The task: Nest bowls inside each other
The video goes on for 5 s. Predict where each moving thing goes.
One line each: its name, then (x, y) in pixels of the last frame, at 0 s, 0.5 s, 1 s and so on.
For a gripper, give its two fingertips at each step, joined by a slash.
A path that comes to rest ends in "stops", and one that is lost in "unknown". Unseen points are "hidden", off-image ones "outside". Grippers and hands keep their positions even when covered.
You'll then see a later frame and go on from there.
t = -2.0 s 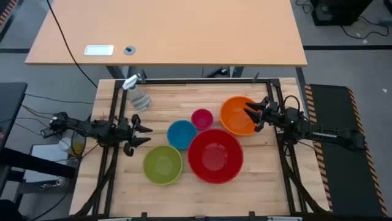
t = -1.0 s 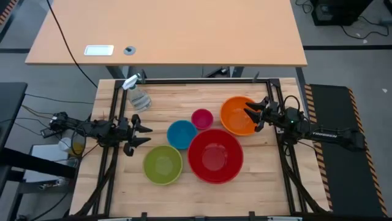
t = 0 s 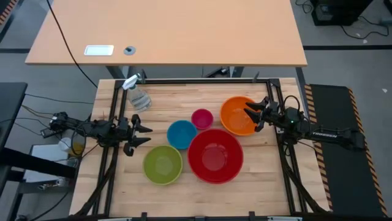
orange bowl: (241, 115) (241, 115) (241, 115) (241, 115) (241, 115) (241, 115) (237, 113) (232, 116) (227, 140) (223, 148) (220, 157)
robot's left gripper: (152, 132)/(151, 139) (152, 132)/(151, 139) (149, 121)/(148, 126) (156, 114)/(157, 119) (153, 102)/(156, 106) (154, 100)/(157, 104) (154, 100)/(157, 104) (156, 103)/(158, 108) (163, 103)/(166, 109) (171, 109)/(174, 117) (171, 110)/(174, 118)
robot's right gripper: (244, 108)/(246, 103) (250, 102)/(252, 96) (250, 97)/(252, 92) (240, 92)/(243, 88) (247, 101)/(250, 95) (248, 105)/(250, 102) (248, 92)/(248, 92) (237, 100)/(237, 99) (227, 123)/(226, 122) (223, 135)/(223, 133) (222, 140)/(222, 135)

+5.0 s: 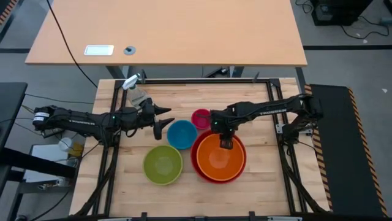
green bowl: (163, 165) (163, 165) (163, 165) (163, 165) (164, 168) (175, 168) (209, 151) (217, 158) stops
robot's left gripper: (171, 110)/(174, 118) (172, 127)/(172, 135) (160, 140)/(163, 146) (156, 148)/(159, 153) (155, 156)/(155, 156) (174, 150)/(174, 150) (207, 133)/(207, 133) (216, 139)/(216, 139) (216, 137)/(216, 143) (204, 128)/(204, 136) (187, 121)/(188, 128)
robot's right gripper: (222, 140)/(222, 135) (224, 133)/(225, 125) (219, 133)/(219, 125) (219, 140)/(218, 132) (219, 140)/(219, 132) (221, 133)/(221, 125) (232, 104)/(235, 95) (234, 103)/(238, 94) (234, 103)/(237, 94) (233, 105)/(237, 97) (232, 109)/(235, 101)

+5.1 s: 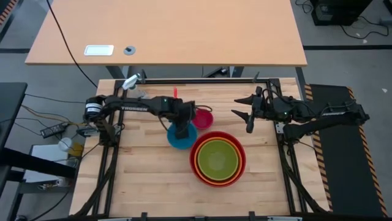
blue bowl: (182, 134) (182, 134) (180, 136) (184, 132) (197, 130) (209, 143) (216, 151) (215, 159) (213, 162) (212, 163) (214, 160)
robot's left gripper: (184, 118)/(185, 125) (176, 120)/(178, 126) (176, 125)/(176, 125) (177, 120)/(177, 120) (192, 115)/(192, 115) (204, 125)/(204, 125) (215, 137)/(215, 137) (215, 145)/(215, 145) (215, 147)/(215, 147) (214, 147)/(214, 147) (214, 143)/(214, 149)
robot's right gripper: (232, 110)/(234, 101) (232, 111)/(234, 102) (232, 111)/(234, 102) (232, 112)/(234, 103) (232, 109)/(235, 100) (234, 104)/(237, 95) (236, 102)/(239, 93) (235, 104)/(238, 95) (232, 105)/(235, 96) stops

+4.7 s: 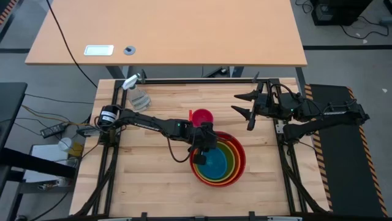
small pink bowl: (202, 119) (202, 119) (202, 119) (202, 119) (202, 119) (202, 119) (203, 118) (205, 119) (207, 127) (210, 142) (213, 156)
robot's left gripper: (214, 147)/(214, 147) (214, 140)/(213, 147) (206, 139)/(205, 145) (194, 129)/(194, 135) (187, 129)/(188, 134) (182, 131)/(183, 136) (181, 132)/(182, 137) (181, 131)/(183, 137) (185, 130)/(187, 137) (189, 125)/(191, 133) (190, 128)/(191, 136)
robot's right gripper: (232, 106)/(234, 96) (232, 106)/(234, 97) (226, 111)/(228, 102) (217, 111)/(220, 103) (211, 108)/(214, 102) (206, 114)/(208, 109) (206, 112)/(206, 111) (204, 107)/(204, 107) (207, 126)/(207, 125) (209, 152)/(209, 151) (210, 155)/(208, 149)

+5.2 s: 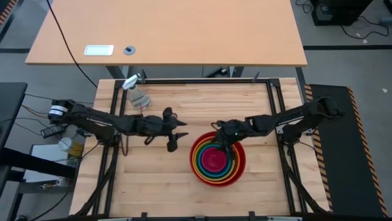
robot's left gripper: (187, 125)/(188, 132) (168, 117)/(170, 124) (155, 117)/(156, 125) (151, 125)/(151, 132) (148, 131)/(147, 138) (147, 133)/(144, 141) (147, 135)/(145, 141) (147, 136)/(144, 143) stops
robot's right gripper: (213, 151)/(211, 144) (225, 126)/(225, 119) (237, 113)/(238, 106) (247, 111)/(248, 104) (252, 108)/(254, 102) (254, 104)/(256, 99) stops

